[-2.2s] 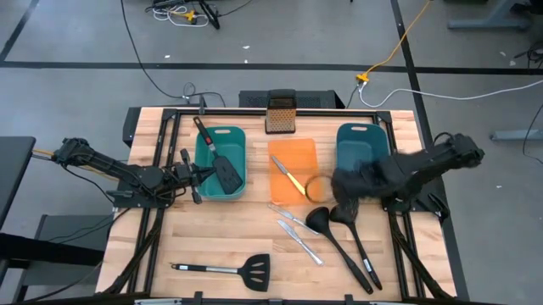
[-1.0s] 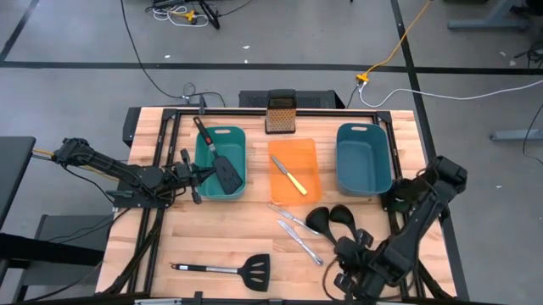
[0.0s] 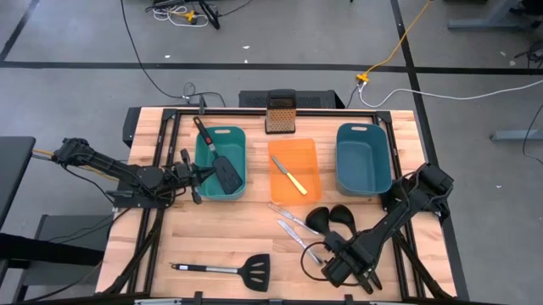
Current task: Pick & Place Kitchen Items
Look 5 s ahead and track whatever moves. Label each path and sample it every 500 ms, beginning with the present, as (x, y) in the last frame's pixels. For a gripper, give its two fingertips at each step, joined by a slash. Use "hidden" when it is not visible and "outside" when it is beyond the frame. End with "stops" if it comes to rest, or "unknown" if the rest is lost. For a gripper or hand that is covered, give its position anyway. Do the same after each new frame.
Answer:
black ladle: (338, 246) (346, 243) (348, 242) (346, 243) (343, 244) (340, 250) (325, 221) (330, 161) (350, 114) (377, 114) (389, 121)
black serving spoon: (356, 241) (363, 241) (366, 241) stops
robot's right gripper: (338, 266)/(347, 257) (336, 264)/(344, 255) (344, 255)/(353, 247) (347, 257)/(356, 249) (344, 262)/(351, 256) (345, 264)/(348, 261) (329, 232)/(332, 228) (332, 158)/(334, 153) (365, 113)/(367, 109) (393, 111)/(392, 107) (399, 120)/(397, 116)

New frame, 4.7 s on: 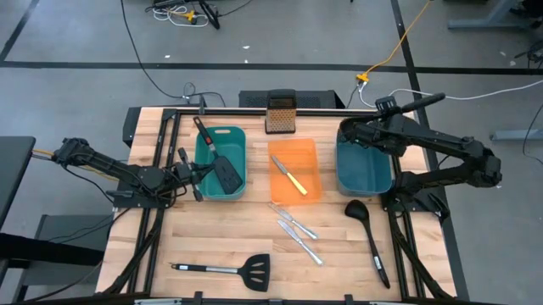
black ladle: (389, 114) (389, 126) (378, 136) (374, 139) (371, 142) (372, 140) (375, 140) (370, 147) (360, 154) stops
robot's right gripper: (398, 112)/(396, 108) (399, 124)/(397, 120) (388, 128)/(385, 125) (382, 132)/(379, 129) (380, 137)/(376, 133) (380, 136)/(376, 132) (378, 133)/(374, 128) (370, 129)/(368, 124) (331, 128)/(331, 128) (356, 151)/(356, 150) (375, 162)/(375, 162)

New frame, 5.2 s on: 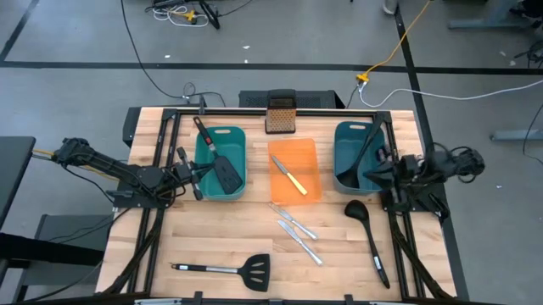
slotted spatula with steel shaft: (227, 271) (227, 271) (227, 271) (227, 271) (227, 271) (227, 271) (227, 271) (228, 272) (234, 246) (242, 214) (229, 152)
robot's left gripper: (215, 164)/(215, 164) (216, 167)/(216, 168) (217, 170)/(217, 171) (222, 212)/(222, 214) (212, 252)/(210, 265) (215, 266)/(212, 283) (217, 262)/(214, 277) (217, 264)/(215, 268) (219, 254)/(217, 258) (228, 199)/(227, 203) (214, 131)/(212, 135)
robot's right gripper: (365, 174)/(365, 174) (356, 181)/(356, 181) (353, 181)/(353, 181) (351, 183)/(351, 183) stops

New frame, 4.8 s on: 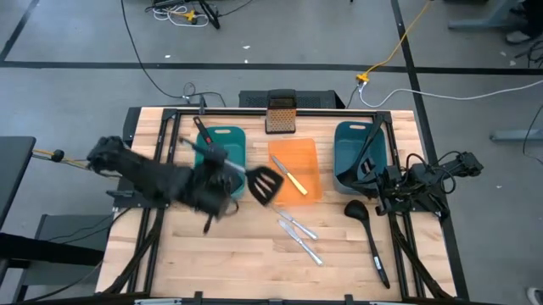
slotted spatula with steel shaft: (237, 169) (217, 126) (208, 140) (215, 158) stops
robot's left gripper: (223, 155)/(221, 158) (206, 117)/(203, 120) (201, 129)/(198, 131) (206, 146)/(203, 148) (204, 151)/(201, 153) (204, 143)/(197, 148) (222, 167)/(221, 173) (225, 169)/(225, 169) (212, 162)/(212, 162) (215, 173)/(215, 173) (214, 169)/(214, 170)
robot's right gripper: (352, 186)/(352, 186) (351, 186)/(351, 186) (351, 186)/(351, 186) (351, 186)/(351, 185) (351, 186)/(351, 185) (351, 186)/(351, 185) (351, 186)/(351, 186) (351, 186)/(350, 186) (350, 184)/(350, 184) (349, 183)/(349, 183) (340, 173)/(340, 173)

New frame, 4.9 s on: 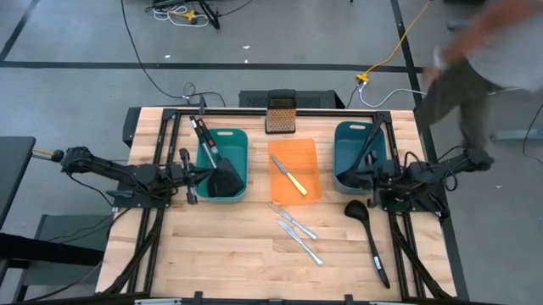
robot's left gripper: (214, 169)/(214, 171) (214, 169)/(214, 170) (214, 172)/(214, 173) (214, 172)/(214, 172) (214, 172)/(214, 172) (214, 172)/(214, 172) (214, 172)/(214, 172) (214, 172)/(214, 172) (214, 172)/(214, 173) (216, 184)/(216, 184) (241, 207)/(241, 207)
robot's right gripper: (345, 174)/(345, 173) (316, 205)/(316, 205) (307, 254)/(310, 249) (306, 259)/(314, 252) (309, 263)/(316, 256) (314, 261)/(318, 255) (320, 262)/(323, 257) (317, 258)/(319, 255) (313, 255)/(313, 255) (312, 258)/(315, 252) (309, 261)/(314, 253)

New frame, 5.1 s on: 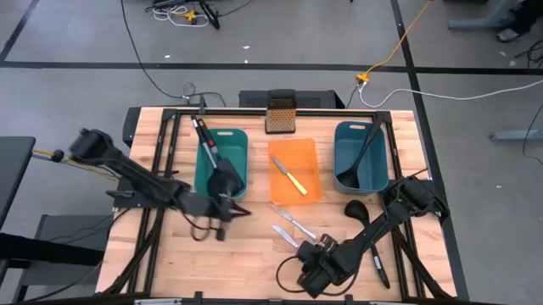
silver table knife: (297, 246) (298, 247) (297, 247) (293, 257) (292, 262) stops
robot's left gripper: (250, 213)/(250, 213) (278, 226)/(278, 226) (273, 229)/(273, 229) (266, 238)/(266, 238) (265, 256)/(265, 256) stops
robot's right gripper: (305, 267)/(309, 259) (313, 269)/(319, 261) (317, 266)/(319, 256) (318, 265)/(317, 258) (316, 265)/(316, 258) (316, 265)/(316, 259) (315, 265)/(315, 259) stops

